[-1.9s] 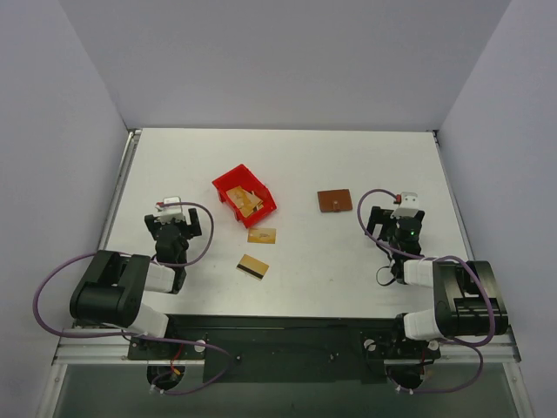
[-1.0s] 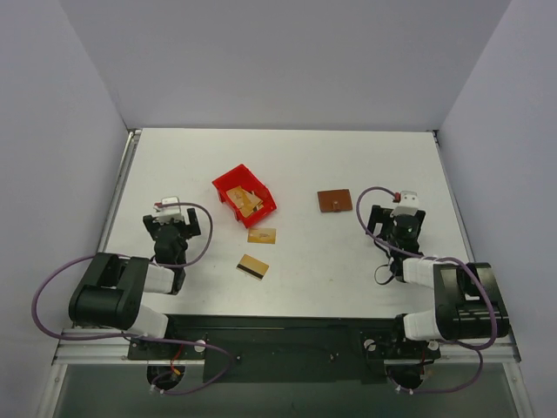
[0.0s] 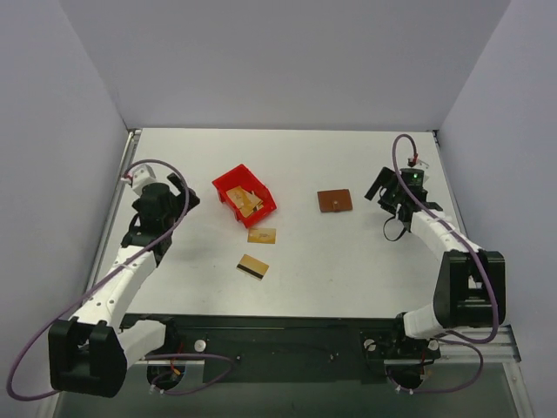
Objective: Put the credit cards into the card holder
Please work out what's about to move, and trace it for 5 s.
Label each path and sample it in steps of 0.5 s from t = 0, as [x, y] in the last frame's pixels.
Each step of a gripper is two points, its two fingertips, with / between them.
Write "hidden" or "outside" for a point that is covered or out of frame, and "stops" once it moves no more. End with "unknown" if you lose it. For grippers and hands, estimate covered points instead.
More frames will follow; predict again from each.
brown leather card holder: [335, 201] [335, 201] [335, 201] [328, 200] [320, 209] [313, 227] [308, 262] [307, 272] [306, 280] [301, 291] [299, 296]
robot's left gripper: [170, 208]/[192, 191] [176, 218]/[194, 203] [178, 213]/[199, 202] [179, 213]/[200, 203] [180, 213]/[201, 203] [194, 210]/[214, 203] [201, 209]/[229, 206] [178, 196]/[209, 191] [167, 198]/[193, 192] [192, 202]/[209, 201] [200, 203]/[217, 204]
robot's right gripper: [368, 192]/[391, 206] [350, 199]/[370, 211] [346, 191]/[358, 200] [337, 197]/[342, 200] [335, 201]/[335, 201] [328, 226]/[328, 226] [324, 261]/[324, 261] [324, 271]/[324, 271] [324, 275]/[324, 275] [316, 284]/[316, 284] [312, 289]/[312, 289]

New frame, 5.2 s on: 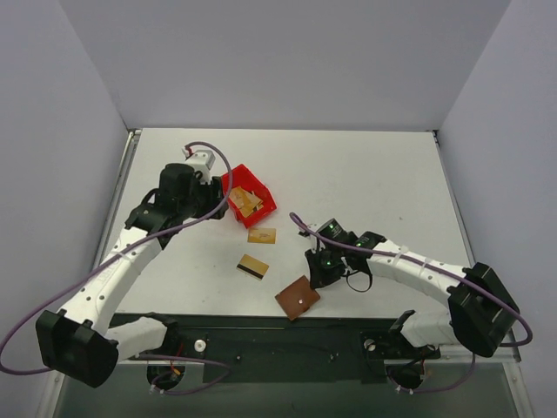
brown leather card holder: [298, 298] [297, 292] [297, 292] [297, 292] [297, 292] [297, 292] [300, 293] [305, 282] [314, 250] [310, 231] [307, 223]
robot's left gripper: [212, 204]/[229, 205] [233, 214]/[248, 217] [263, 237]/[276, 243] [272, 265]/[283, 271] [275, 274]/[286, 280] [278, 285]/[288, 291] [283, 294]/[292, 299] [281, 257]/[294, 262] [270, 218]/[282, 221] [279, 211]/[290, 217] [278, 205]/[288, 214]
robot's right gripper: [312, 286]/[312, 286] [307, 277]/[314, 274] [318, 284]/[330, 289] [316, 286]/[325, 293] [312, 288]/[319, 295] [309, 288]/[314, 293] [312, 288]/[314, 290] [316, 277]/[316, 277] [323, 242]/[323, 242] [321, 219]/[321, 219] [321, 201]/[321, 201]

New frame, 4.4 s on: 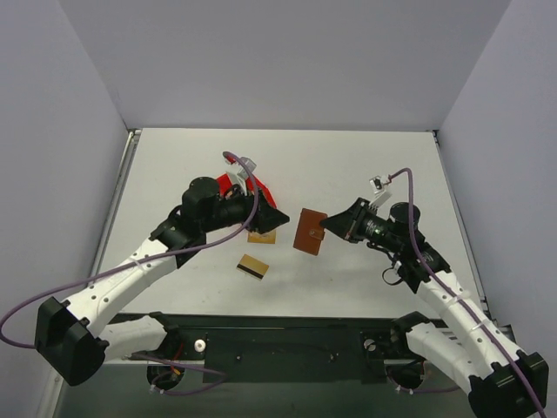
brown leather card holder: [310, 232] [307, 224] [305, 216] [303, 214] [302, 216] [298, 215] [302, 218] [301, 224] [298, 224] [294, 220] [292, 218]
robot's left gripper: [278, 212]/[289, 217] [279, 206]/[289, 215] [282, 207]/[290, 217] [296, 215]/[301, 225] [298, 218]/[300, 222] [294, 218]/[294, 218] [298, 222]/[298, 223] [298, 228]/[298, 229] [294, 228]/[294, 229] [291, 225]/[292, 225] [287, 221]/[288, 221]
robot's right gripper: [321, 222]/[321, 222] [321, 201]/[321, 201] [320, 202]/[320, 202] [319, 204]/[319, 204] [319, 206]/[319, 206] [326, 208]/[330, 207] [307, 223]/[319, 220] [304, 221]/[316, 219] [298, 225]/[309, 224] [302, 222]/[312, 223] [333, 222]/[344, 224]

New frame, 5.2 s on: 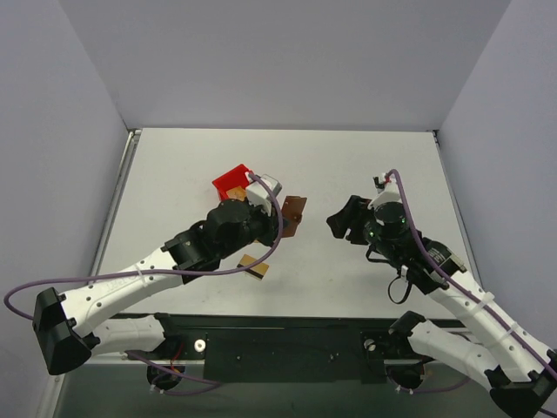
brown leather card holder: [292, 217] [295, 219] [294, 218] [297, 224] [300, 250] [315, 264] [313, 268] stops
robot's left gripper: [287, 220]/[288, 220] [290, 222]/[291, 223] [290, 222]/[291, 222] [293, 226]/[294, 226] [298, 253]/[299, 253] [313, 267]/[316, 267] [293, 255]/[311, 258] [255, 225]/[278, 228] [227, 225]/[252, 224] [217, 243]/[235, 239] [232, 250]/[232, 250]
robot's right gripper: [329, 219]/[343, 221] [300, 220]/[314, 221] [304, 225]/[308, 225] [319, 228]/[319, 228] [341, 227]/[347, 229] [342, 231]/[348, 233] [349, 231]/[371, 240] [361, 222]/[388, 235] [320, 226]/[345, 226] [278, 237]/[285, 235] [263, 259]/[263, 259]

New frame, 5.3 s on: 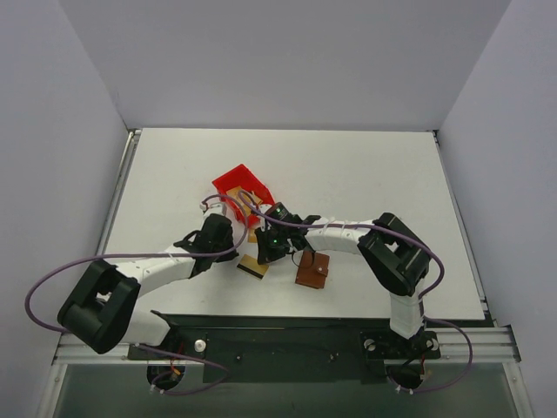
gold card with black stripe: [252, 266] [253, 267] [255, 270] [257, 273] [257, 274] [256, 278] [256, 289] [255, 299] [253, 303] [250, 306] [249, 307]
robot's left gripper: [234, 250]/[234, 250] [239, 251]/[239, 251] [247, 260]/[247, 260] [242, 262]/[242, 262] [242, 263]/[242, 263] [248, 266]/[248, 266] [251, 274]/[251, 274] [249, 282]/[249, 282] stops
robot's right gripper: [259, 261]/[259, 261] [258, 262]/[258, 262] [258, 277]/[258, 277] [261, 259]/[261, 259] [263, 263]/[263, 263] [260, 268]/[260, 268] [261, 277]/[261, 277] [258, 288]/[258, 288] [259, 296]/[259, 296] [259, 304]/[259, 304] [258, 309]/[258, 309]

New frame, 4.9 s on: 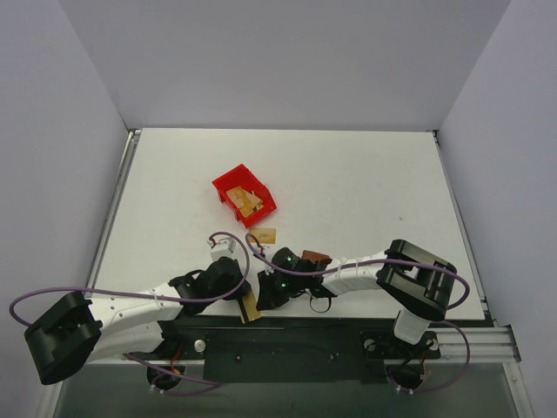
gold card with black stripe: [249, 307] [248, 308] [248, 309] [248, 308] [251, 299] [255, 290] [266, 261] [273, 221] [271, 212] stops
robot's left gripper: [249, 286]/[249, 286] [249, 286]/[249, 286] [243, 291]/[243, 291] [242, 293]/[242, 293] [242, 293]/[242, 293] [236, 285]/[247, 284] [225, 238]/[242, 233] [242, 209]/[257, 206] [253, 206]/[262, 206] [265, 209]/[268, 210] [269, 211]/[269, 211]
robot's right gripper: [258, 308]/[258, 308] [260, 316]/[263, 314] [261, 323]/[268, 320] [253, 323]/[260, 322] [252, 320]/[253, 320] [256, 307]/[256, 307] [271, 273]/[271, 273] [282, 229]/[282, 229] stops

